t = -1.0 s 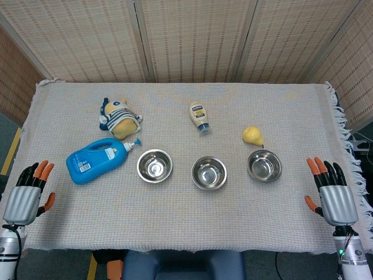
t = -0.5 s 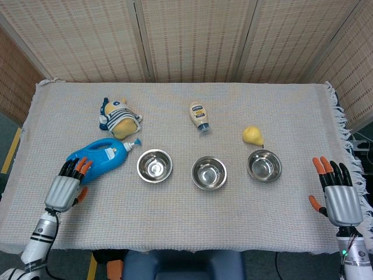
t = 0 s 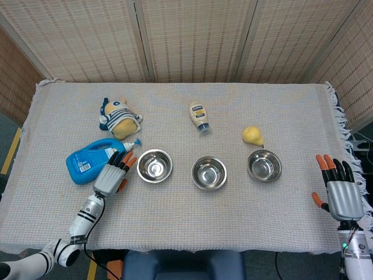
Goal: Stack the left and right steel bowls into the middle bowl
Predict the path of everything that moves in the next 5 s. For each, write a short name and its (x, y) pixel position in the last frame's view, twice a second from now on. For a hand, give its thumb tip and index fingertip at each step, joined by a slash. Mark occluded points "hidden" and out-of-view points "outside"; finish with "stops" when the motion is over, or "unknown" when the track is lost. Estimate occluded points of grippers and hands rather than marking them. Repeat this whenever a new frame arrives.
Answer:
steel bowl: (154, 166) (152, 169) (167, 163) (189, 164) (205, 172) (208, 174) stops
steel bowl: (264, 166) (264, 166) (264, 166) (264, 166) (264, 166) (264, 166) (264, 166) (262, 164) (233, 160) (203, 167) (208, 173)
left robot hand: (125, 180)/(136, 158) (140, 184)/(148, 157) (156, 177)/(164, 154) (180, 177)/(189, 155) (198, 183)/(209, 168) (175, 181)/(191, 163) (108, 167)/(117, 142) (92, 164)/(100, 139) (86, 163)/(92, 136) (70, 164)/(73, 136) (61, 172)/(62, 143)
right robot hand: (313, 194)/(318, 156) (315, 195)/(321, 156) (322, 194)/(331, 154) (332, 191)/(346, 151) (337, 190)/(353, 150) (318, 190)/(326, 150) (276, 188)/(269, 153) (261, 182)/(260, 149) (234, 179)/(226, 146) (219, 182)/(209, 152) (260, 182)/(252, 146)

